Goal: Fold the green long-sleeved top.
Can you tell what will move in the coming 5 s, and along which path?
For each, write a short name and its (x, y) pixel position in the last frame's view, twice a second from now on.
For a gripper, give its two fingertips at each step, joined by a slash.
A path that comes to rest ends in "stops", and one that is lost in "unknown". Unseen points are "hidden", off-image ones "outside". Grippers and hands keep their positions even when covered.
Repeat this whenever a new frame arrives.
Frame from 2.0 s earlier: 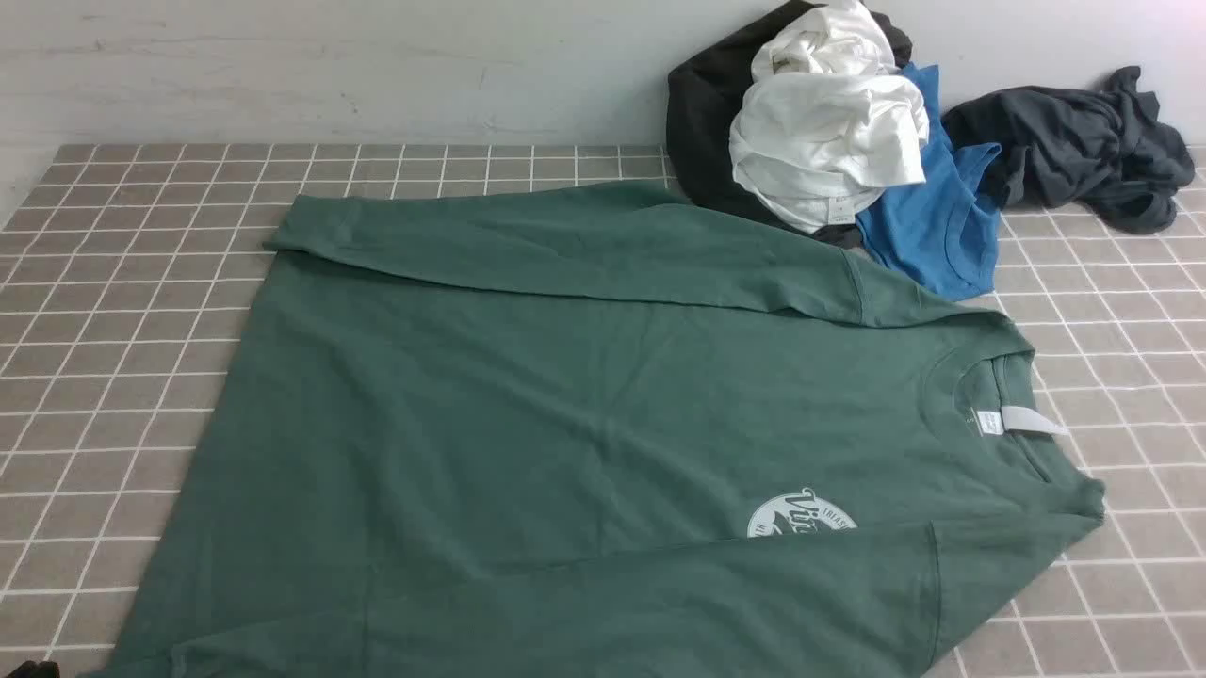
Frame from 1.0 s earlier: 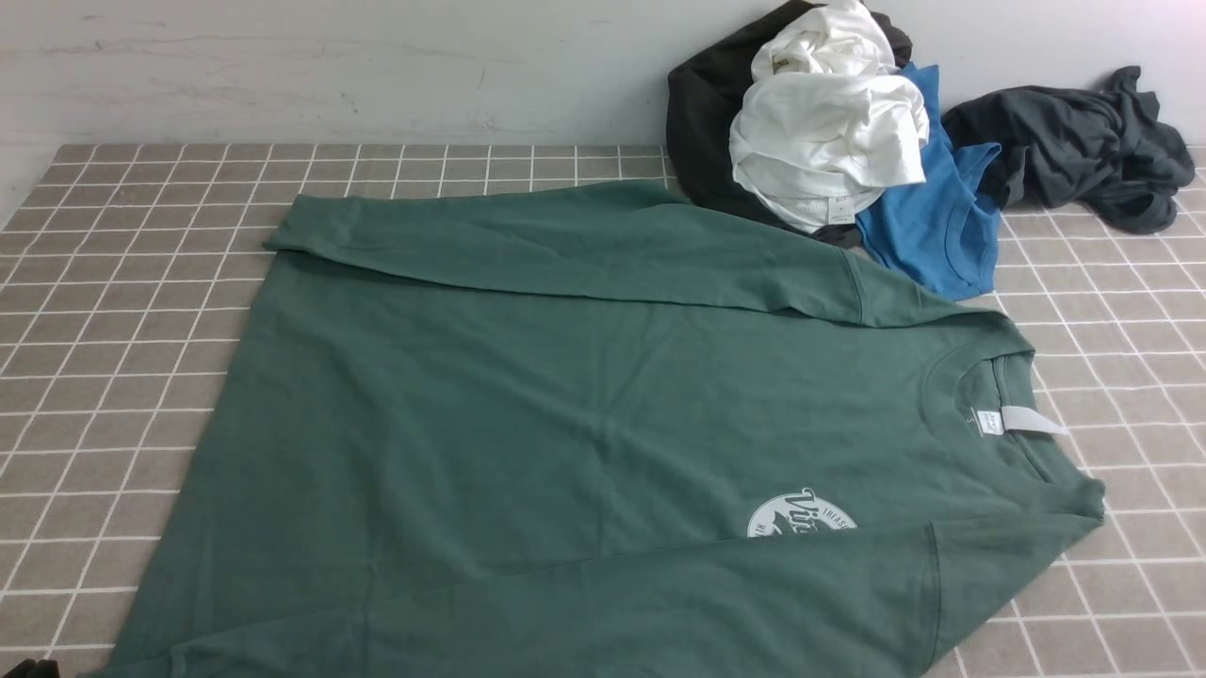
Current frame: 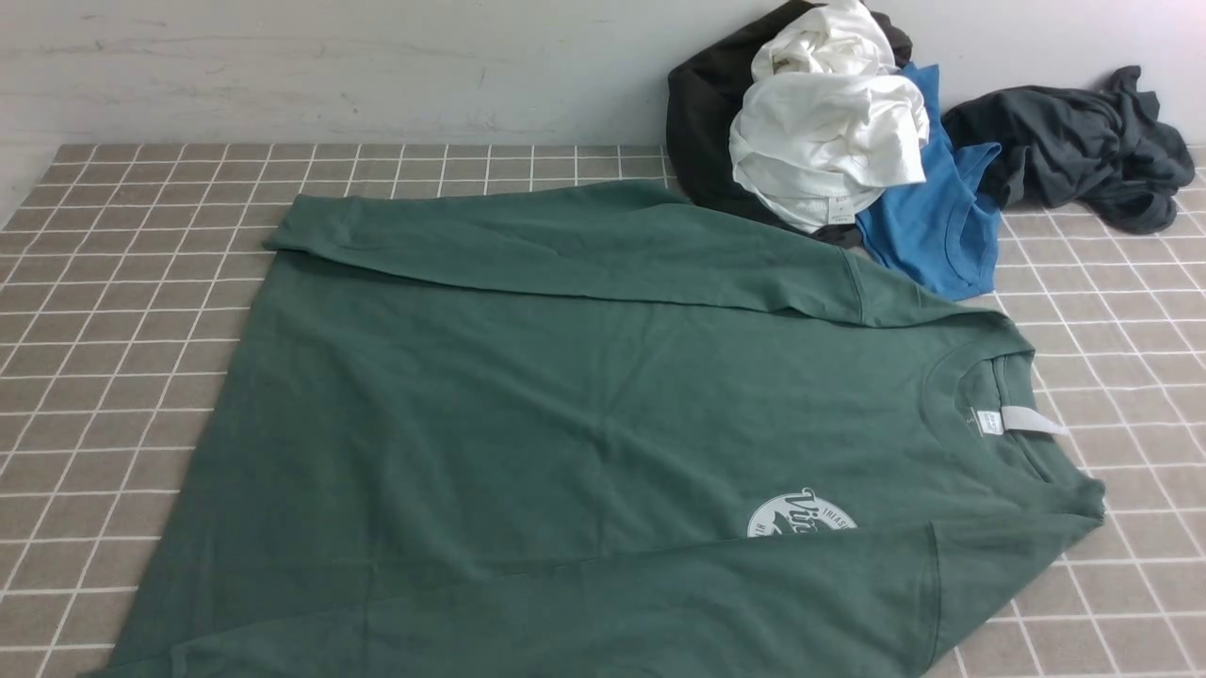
robot's left gripper: outside (9, 614)/(68, 612) outside (130, 642)/(131, 642) (137, 254)/(137, 254) (187, 306)/(222, 303) (240, 373)/(289, 371) (267, 432)/(316, 432) (241, 422)/(291, 430) (242, 417)/(291, 424) (243, 404)/(284, 411)
robot's right gripper: outside (1144, 617)/(1145, 617) (1035, 613)/(1035, 612) (1030, 603)/(1030, 602) (1025, 585)/(1026, 585) (1017, 580)/(1017, 580) (996, 564)/(999, 563) (889, 520)/(941, 509) (924, 536)/(932, 535) (946, 482)/(948, 481) (949, 487)/(950, 487)

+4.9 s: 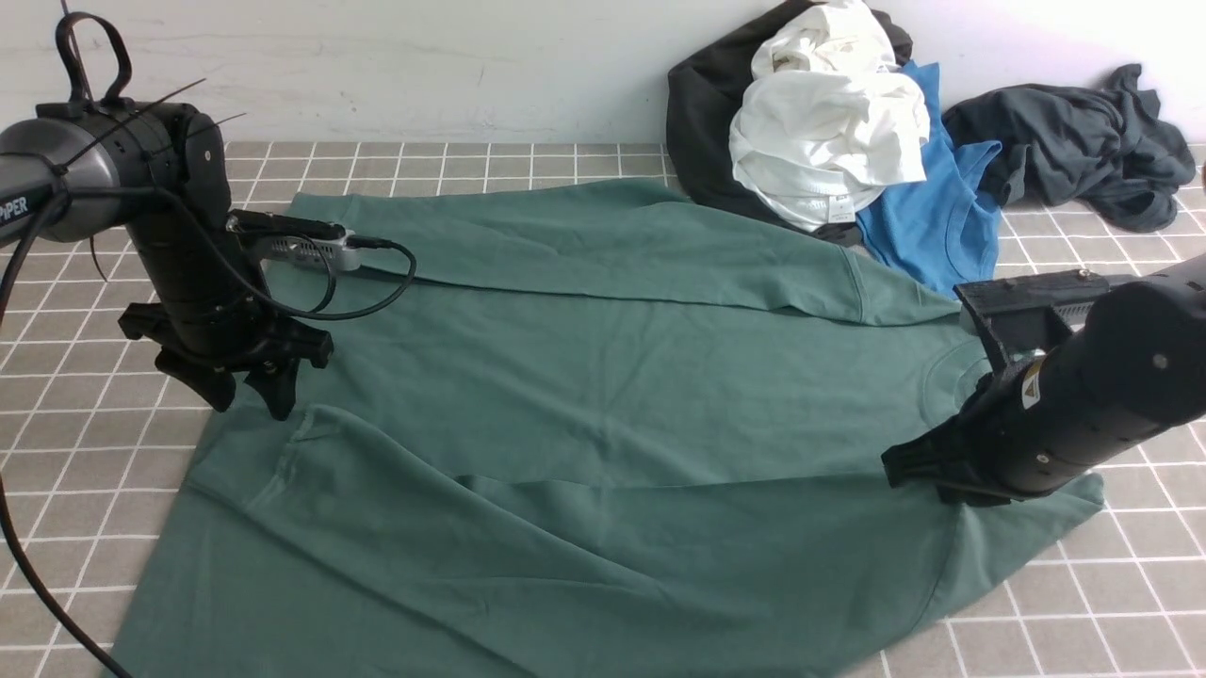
robot's left gripper: (234, 403)/(284, 411) (264, 364)/(264, 364) (220, 418)/(270, 422) (251, 413)/(253, 413) (240, 339)/(246, 340) (242, 236)/(313, 220) (287, 246)/(322, 232) (299, 235)/(299, 235) (225, 230)/(225, 230) (236, 412)/(236, 412) (245, 375)/(245, 375)
robot's right gripper: (949, 487)/(950, 487) (950, 488)/(951, 488) (949, 488)/(951, 487) (950, 486)/(951, 485) (953, 470)/(955, 470) (943, 495)/(988, 487) (946, 502)/(993, 494) (962, 505)/(1010, 494) (1010, 431)/(1062, 417) (922, 365)/(969, 354) (840, 342)/(877, 333)

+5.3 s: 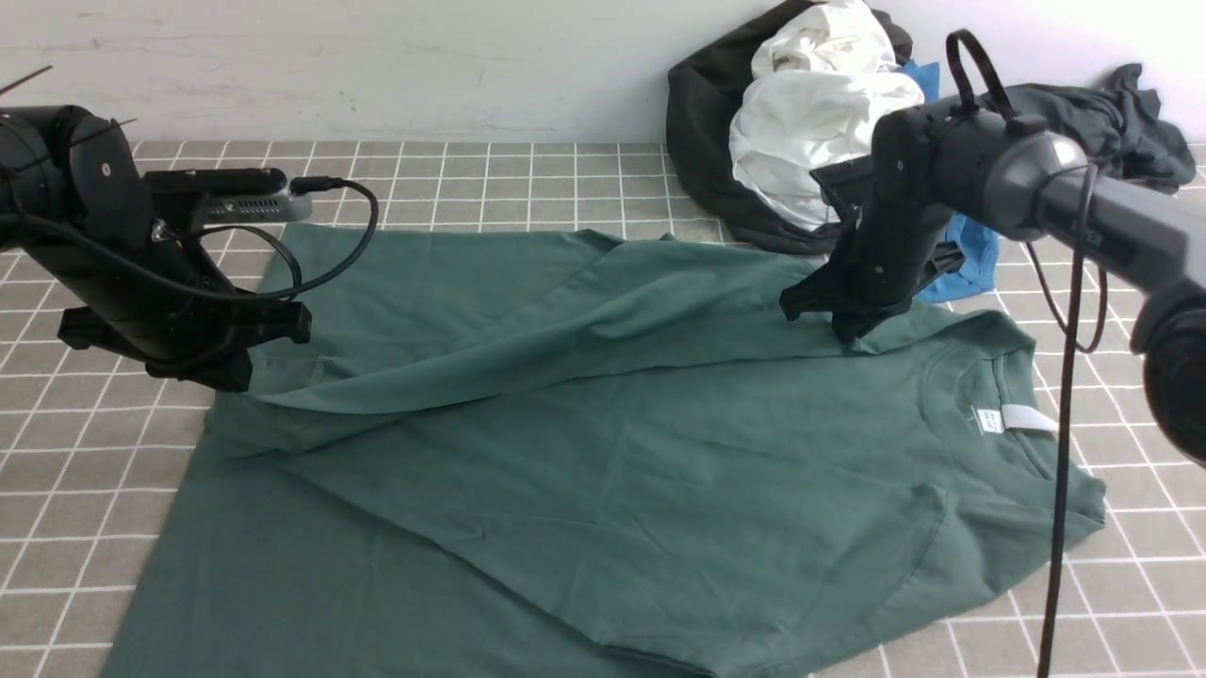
robot's left gripper: (244, 376)/(245, 376) (210, 378)/(212, 378) (157, 401)/(227, 407) (165, 632)/outside outside outside outside outside (144, 627)/(145, 627) (96, 620)/(96, 620) (105, 607)/(105, 608)
robot's right gripper: (841, 336)/(845, 335) (891, 304)/(892, 303) (879, 282)/(896, 277) (853, 344)/(860, 341) (807, 311)/(810, 310) (798, 306)/(801, 304) (782, 303)/(785, 302) (765, 305)/(767, 304) (819, 268)/(820, 265) (905, 469)/(909, 454) (961, 600)/(953, 549)

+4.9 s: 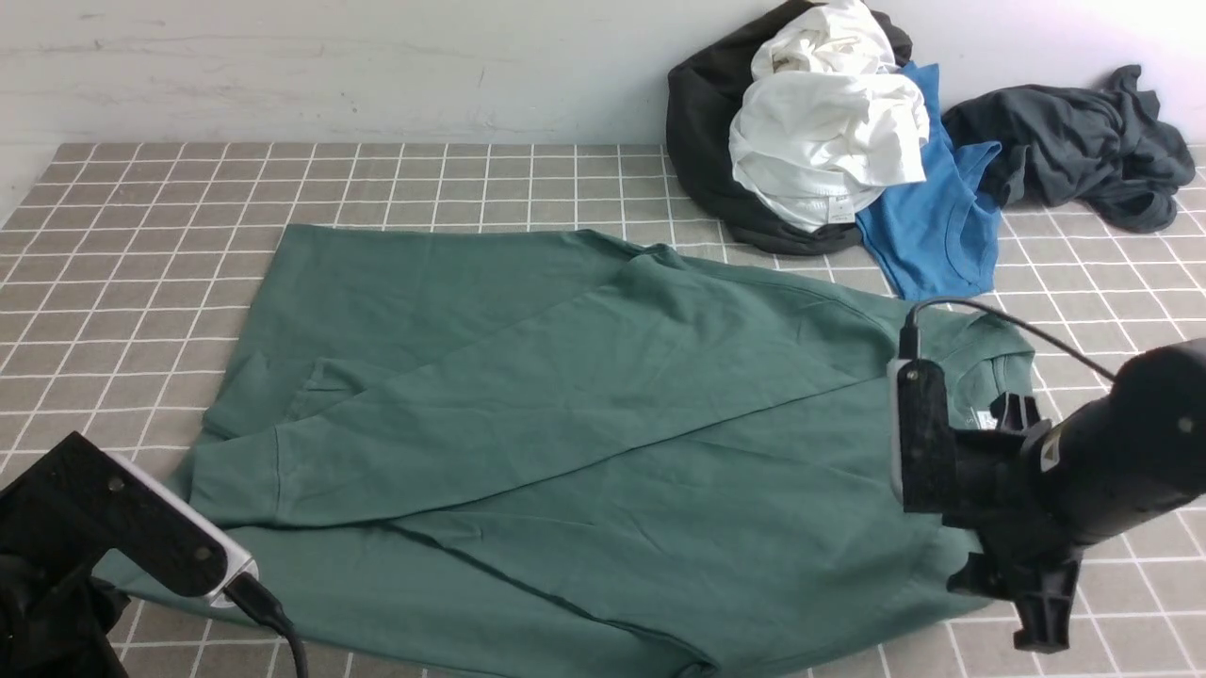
green long-sleeved top: (575, 454) (575, 454) (575, 454) (575, 454) (576, 439) (578, 395) (583, 369) (587, 346) (591, 332) stops
robot's left gripper: (102, 611)/(103, 611) (111, 608)/(112, 608) (125, 605)/(126, 605) (126, 605)/(127, 605) (149, 590)/(150, 591) (123, 439)/(124, 439) (243, 204)/(243, 204) (290, 228)/(291, 228) (272, 210)/(306, 217) (236, 109)/(277, 115) (128, 267)/(132, 267)
robot's right gripper: (960, 583)/(954, 526) (963, 589)/(960, 549) (1011, 625)/(999, 567) (986, 592)/(979, 545) (980, 577)/(981, 575) (983, 439)/(985, 438) (905, 252)/(906, 251) (883, 286)/(885, 286) (877, 263)/(905, 249) (965, 270)/(987, 266) (1020, 384)/(1063, 388)

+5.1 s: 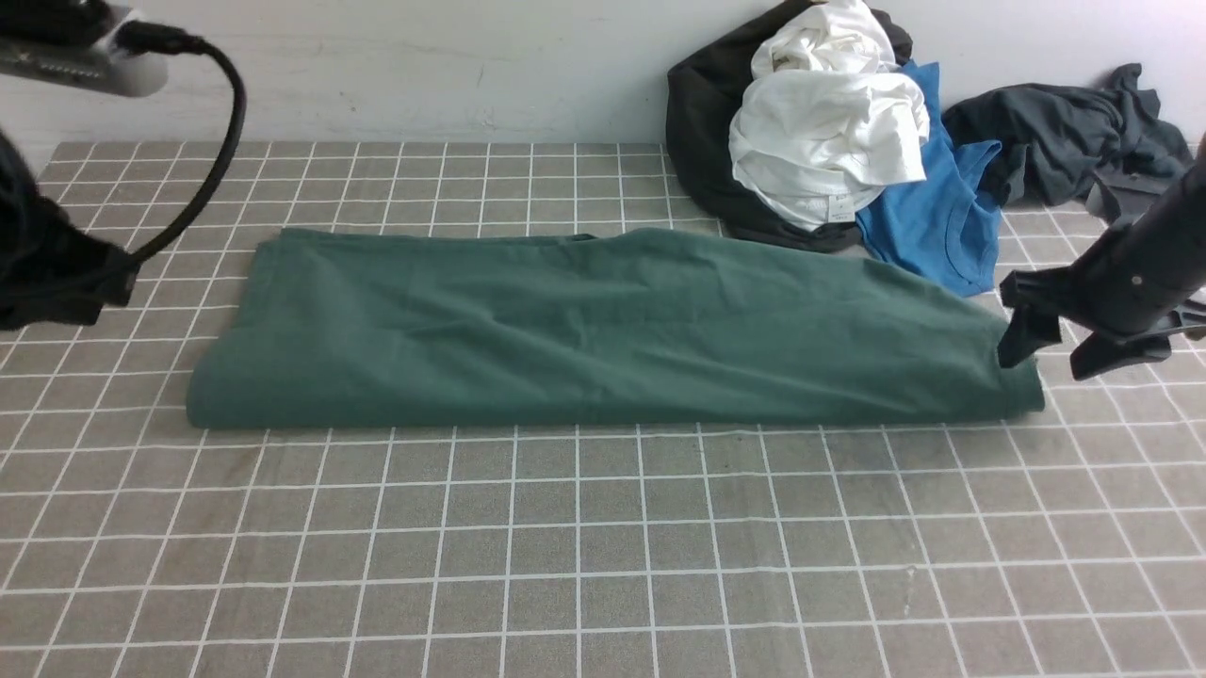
green long-sleeved top: (592, 335) (602, 334) (631, 333) (634, 337) (594, 345) (567, 350) stops
robot's left gripper: (84, 305)/(86, 305) (46, 487)/(49, 488) (64, 497)/(66, 497) (124, 490)/(126, 490) (127, 493)/(130, 493) (133, 464)/(136, 464) (216, 515)/(218, 517) (170, 528)/(172, 530) (167, 526)/(170, 528) (135, 512)/(138, 514) (141, 507)/(143, 509)
robot's right gripper: (1000, 364)/(1062, 375) (974, 384)/(1004, 394) (1142, 245)/(1146, 244) (603, 143)/(607, 142) (390, 355)/(415, 341) (418, 313)/(442, 299) (400, 198)/(400, 198) (414, 421)/(414, 421) (450, 109)/(450, 109) (975, 258)/(976, 258) (1080, 461)/(1080, 461)

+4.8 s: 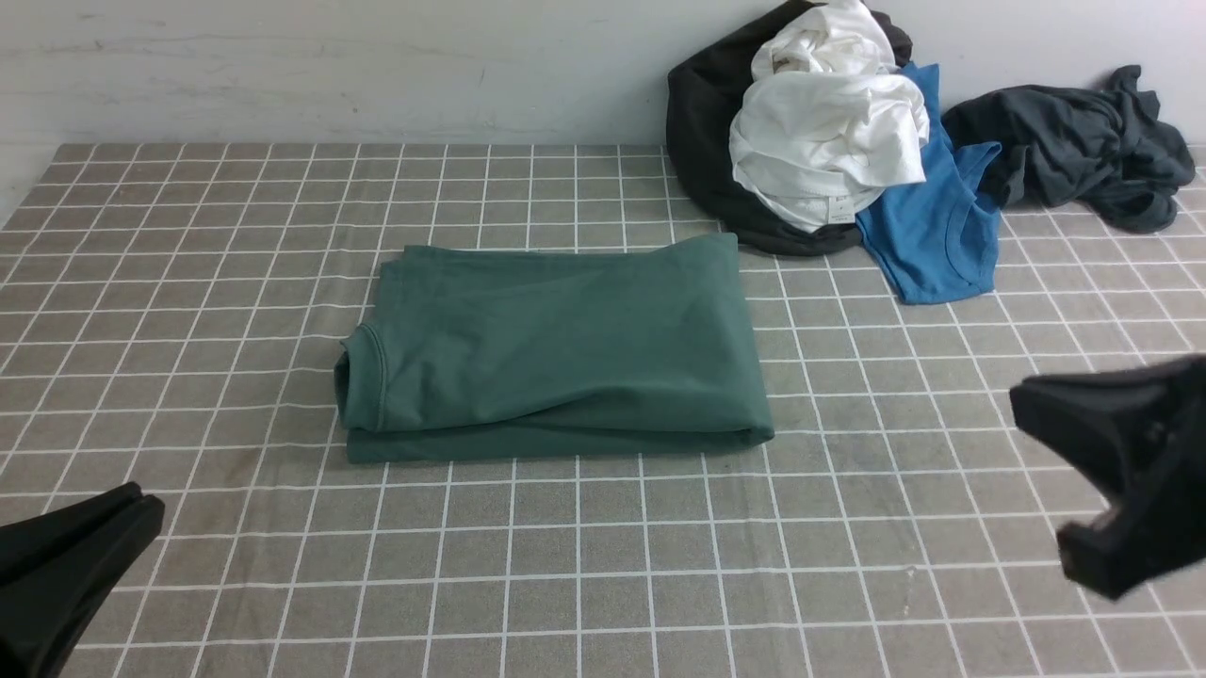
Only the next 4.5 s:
robot's left gripper: (136, 511)/(138, 513) (143, 504)/(146, 506) (157, 505)/(160, 507) (160, 507)/(163, 509) (165, 556)/(168, 558) (26, 578)/(29, 579) outside stops
robot's right gripper: (1033, 396)/(1033, 396) (1089, 581)/(1090, 581) outside outside stops

